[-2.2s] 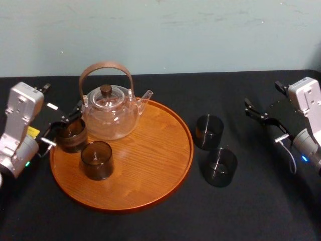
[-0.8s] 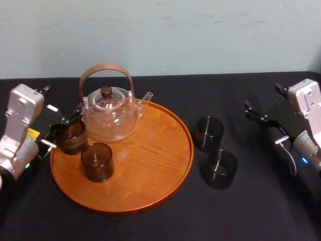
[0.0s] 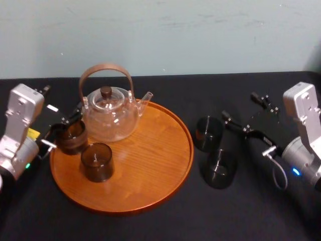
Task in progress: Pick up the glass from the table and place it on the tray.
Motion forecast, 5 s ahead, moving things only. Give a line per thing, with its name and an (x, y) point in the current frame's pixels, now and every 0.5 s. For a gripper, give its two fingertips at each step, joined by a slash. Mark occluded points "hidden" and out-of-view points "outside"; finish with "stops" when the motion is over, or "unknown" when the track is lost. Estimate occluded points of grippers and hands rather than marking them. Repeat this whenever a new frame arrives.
smoky brown glass cup: (220, 168) (220, 168) (220, 168) (220, 168) (220, 168) (220, 168) (220, 168) (220, 168) (220, 168) (216, 167) (203, 161)
robot's right gripper: (223, 109)/(251, 93) (208, 136)/(234, 119) (208, 154)/(234, 136) (213, 156)/(240, 139) (211, 168)/(236, 151) (210, 170)/(236, 154) (210, 173)/(235, 157) (207, 168)/(232, 153) (202, 166)/(227, 150) stops

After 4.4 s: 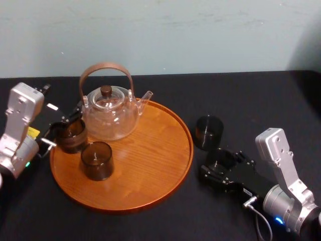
smoky brown glass cup: (219, 168) (206, 162) (192, 156) (179, 152) (167, 156) (156, 160) (150, 163) (149, 166) stops
robot's right gripper: (203, 165)/(226, 151) (204, 165)/(226, 151) (195, 154)/(218, 139) (157, 152)/(179, 133) (139, 153)/(160, 134) (136, 159)/(156, 140) (134, 162)/(154, 143) (134, 163)/(156, 141) (138, 150)/(161, 128) (169, 139)/(194, 118) (203, 145)/(229, 128)

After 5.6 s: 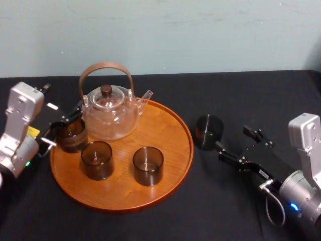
smoky brown glass cup: (209, 133) (209, 133) (209, 133) (209, 133) (210, 132) (210, 131) (210, 131) (209, 130) (208, 129) (201, 123) (183, 114)
robot's right gripper: (217, 141)/(244, 127) (212, 139)/(238, 126) (206, 134)/(231, 121) (204, 131)/(228, 118) (202, 131)/(225, 119) (199, 128)/(221, 116) (197, 128)/(220, 116) (199, 127)/(219, 116) (199, 127)/(219, 116) (190, 118)/(210, 106) (168, 114)/(187, 100)

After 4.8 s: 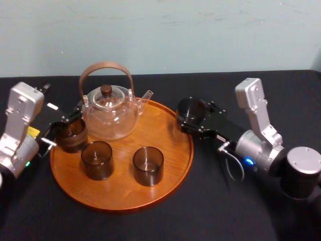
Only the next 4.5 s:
smoky brown glass cup: (190, 114) (172, 114) (168, 119) (165, 124) (164, 126) stops
robot's right gripper: (177, 114)/(196, 101) (159, 116)/(177, 101) (153, 122)/(171, 108) (152, 125)/(170, 110) (152, 126)/(172, 110) (152, 119)/(173, 102) (157, 105)/(179, 87) (179, 100)/(202, 84) (194, 103)/(218, 88) (200, 107)/(225, 93)

